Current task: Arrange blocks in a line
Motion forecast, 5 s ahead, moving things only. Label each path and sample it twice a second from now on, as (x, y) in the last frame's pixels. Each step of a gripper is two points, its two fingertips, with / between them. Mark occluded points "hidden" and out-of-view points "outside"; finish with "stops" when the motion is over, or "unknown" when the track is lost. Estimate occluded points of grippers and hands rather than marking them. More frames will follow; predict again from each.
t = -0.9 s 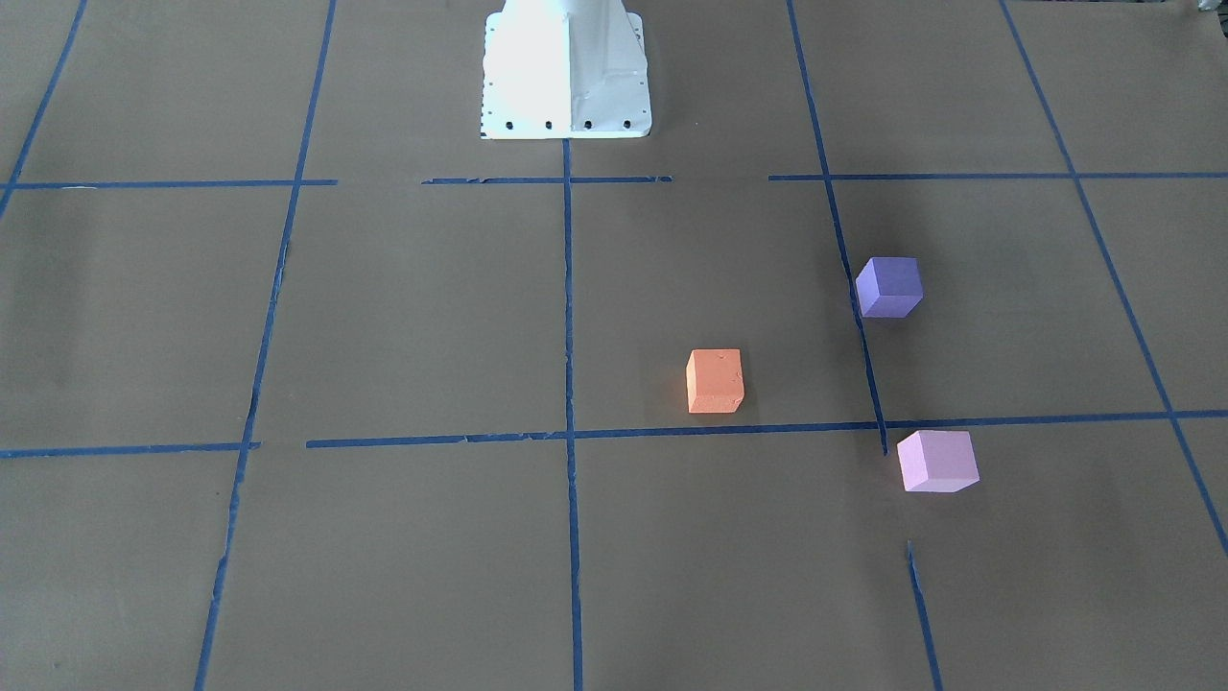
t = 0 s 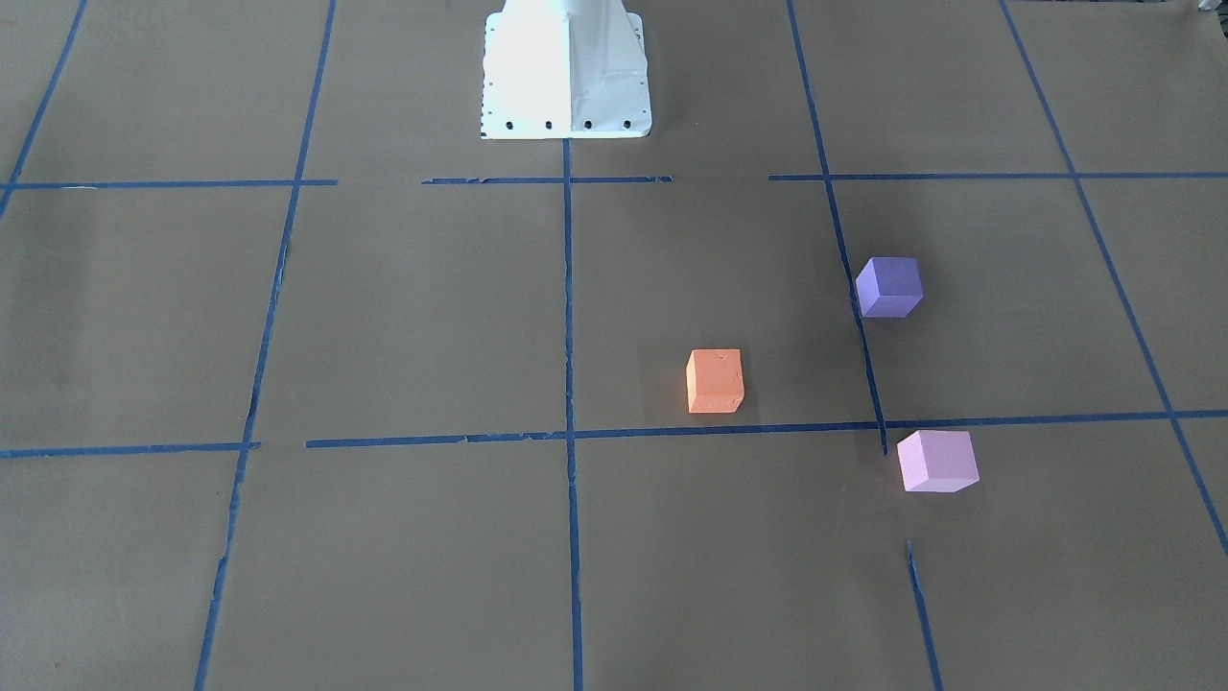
orange block: (714, 380) (714, 380) (714, 380) (714, 380) (714, 380) (714, 380) (744, 379) (848, 374) (904, 369) (915, 365) (913, 367)
robot's left gripper: outside (1184, 352)/(1104, 330) (929, 368)/(854, 347) (803, 371)/(730, 362) (755, 383)/(686, 385) (748, 388)/(682, 390) (741, 387)/(700, 388) (862, 380)/(820, 381) (926, 372)/(886, 373) (944, 371)/(887, 371) (1092, 376)/(1017, 371)

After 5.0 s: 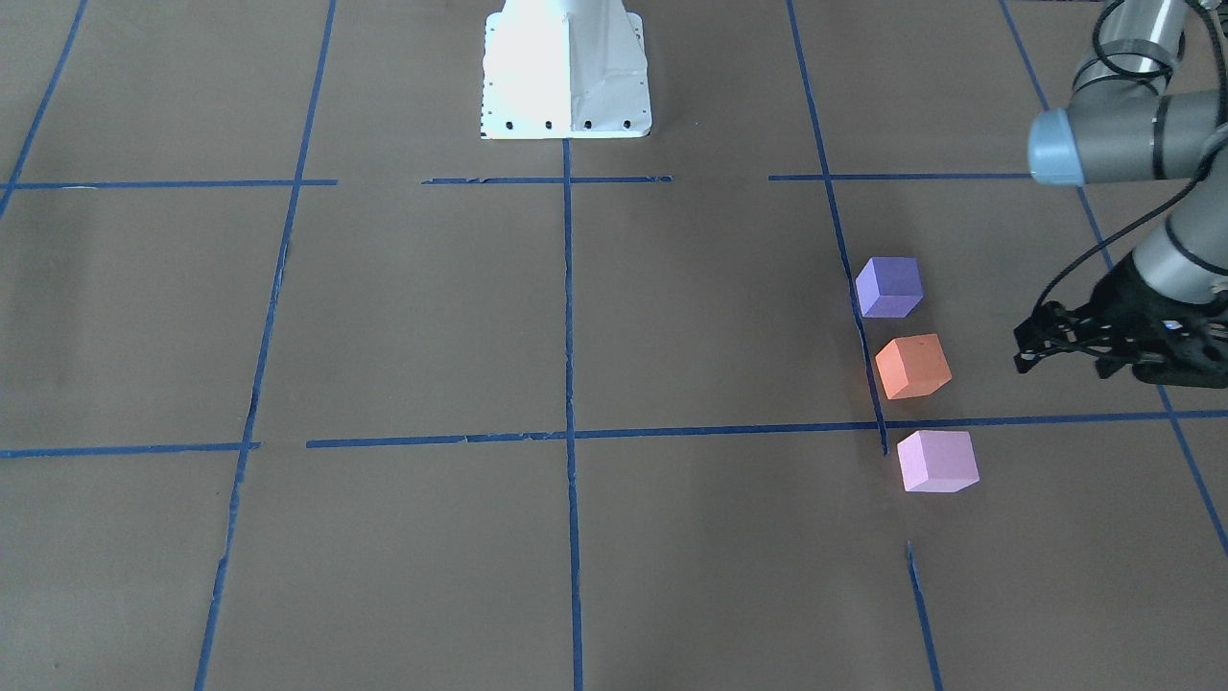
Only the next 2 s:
robot's left gripper: (1092, 376)/(1017, 371) outside outside stops

